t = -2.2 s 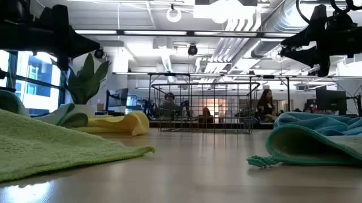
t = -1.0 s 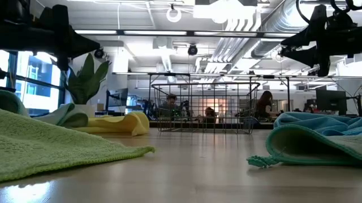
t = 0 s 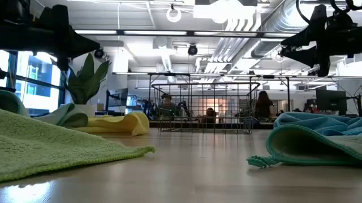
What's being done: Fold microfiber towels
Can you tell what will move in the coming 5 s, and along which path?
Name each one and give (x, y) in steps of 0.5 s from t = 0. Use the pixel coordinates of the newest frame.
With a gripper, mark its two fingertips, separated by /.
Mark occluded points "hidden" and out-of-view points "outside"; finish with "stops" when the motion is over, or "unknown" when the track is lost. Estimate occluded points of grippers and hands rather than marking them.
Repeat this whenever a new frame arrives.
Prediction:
robot's left gripper: (101, 46)/(101, 46) (101, 46)/(101, 46) (101, 46)/(101, 46) (101, 46)/(101, 46) (101, 46)/(101, 46) (101, 46)/(101, 46) (101, 46)/(101, 46) (101, 46)/(101, 46) (99, 39)/(99, 38) (100, 34)/(100, 33) (98, 24)/(98, 24)
robot's right gripper: (280, 43)/(283, 54) (280, 43)/(283, 54) (280, 43)/(283, 54) (279, 51)/(284, 55) (283, 41)/(288, 47) (287, 29)/(289, 40) (283, 6)/(282, 20) outside/(252, 3) (221, 0)/(226, 13) (213, 24)/(222, 45) (291, 60)/(301, 88)

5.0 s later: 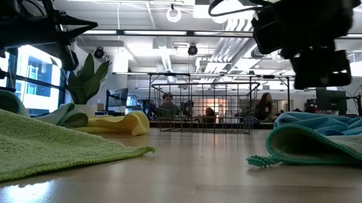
teal green microfiber towel: (317, 147) (317, 147) (347, 139) stops
lime green microfiber towel: (48, 147) (48, 147) (48, 147) (48, 147) (48, 147) (48, 147) (48, 147) (16, 140) (3, 140) stops
robot's left gripper: (98, 24)/(98, 24) (94, 21)/(94, 21) (85, 15)/(85, 14) (83, 0)/outside outside outside outside outside outside outside outside
robot's right gripper: (291, 60)/(301, 88) outside outside (347, 29)/(339, 41) (305, 28)/(306, 39) (302, 29)/(303, 40) (288, 20)/(291, 33) (286, 17)/(288, 31) (282, 18)/(284, 31) (278, 22)/(281, 34) (272, 26)/(277, 37)

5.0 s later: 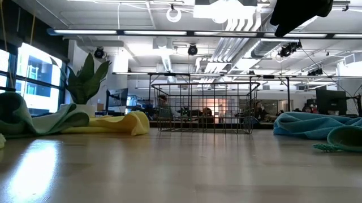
blue microfiber towel with white tag: (348, 129) (348, 129) (348, 129) (348, 129) (348, 129) (348, 129) (348, 129) (341, 124) (305, 104) (269, 83) (228, 62)
light blue microfiber towel: (314, 125) (314, 125) (314, 125) (314, 125) (314, 125) (314, 125) (314, 125) (313, 125) (311, 125) (309, 125) (306, 124)
teal green microfiber towel: (347, 140) (347, 140) (347, 140) (347, 140) (347, 140) (347, 140) (347, 140) (345, 141) (335, 144) (325, 148) (325, 148)
robot's left gripper: outside outside (124, 10)/(124, 10) (122, 26)/(122, 26) (143, 17)/(136, 4) outside outside outside outside outside outside
robot's right gripper: (272, 26)/(277, 37) (282, 31)/(289, 44) (300, 50)/(310, 57) (302, 61)/(315, 64) (326, 60)/(338, 62) outside outside outside (323, 83)/(323, 83) outside outside

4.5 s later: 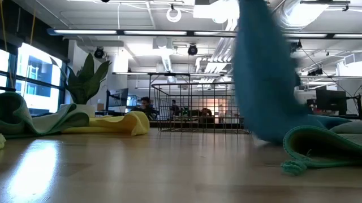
blue microfiber towel with white tag: (269, 83) (228, 62) (203, 61) (188, 72) (186, 83) (214, 83) (220, 94) (198, 117) (197, 125) stops
robot's right gripper: outside outside outside outside outside outside outside outside/(215, 2) (212, 7)/(218, 11) (191, 60)/(197, 63) (208, 126)/(207, 118)

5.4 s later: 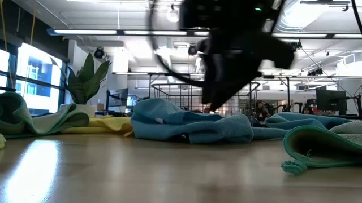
blue microfiber towel with white tag: (197, 125) (197, 125) (197, 125) (197, 125) (197, 125) (197, 125) (197, 125) (197, 125) (197, 125) (202, 108) (206, 87)
robot's right gripper: (212, 111)/(206, 104) (211, 54)/(208, 59) (199, 92)/(194, 88) (188, 112)/(182, 103) (184, 111)/(180, 101) (190, 114)/(184, 103) (177, 112)/(175, 100) (173, 119)/(173, 108) (177, 124)/(177, 124) (189, 56)/(189, 56) (196, 0)/(196, 0)

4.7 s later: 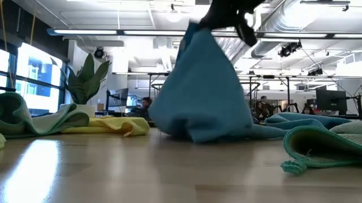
blue microfiber towel with white tag: (205, 97) (206, 80) (221, 75) (232, 74) (236, 75) (236, 71) (243, 73) (250, 76) (228, 77) (233, 79) (236, 80)
robot's left gripper: outside outside outside outside outside outside outside outside (187, 25)/(187, 25) (187, 36)/(185, 34) (196, 30)/(193, 24)
robot's right gripper: (196, 30)/(196, 30) outside outside outside outside outside outside outside outside outside outside

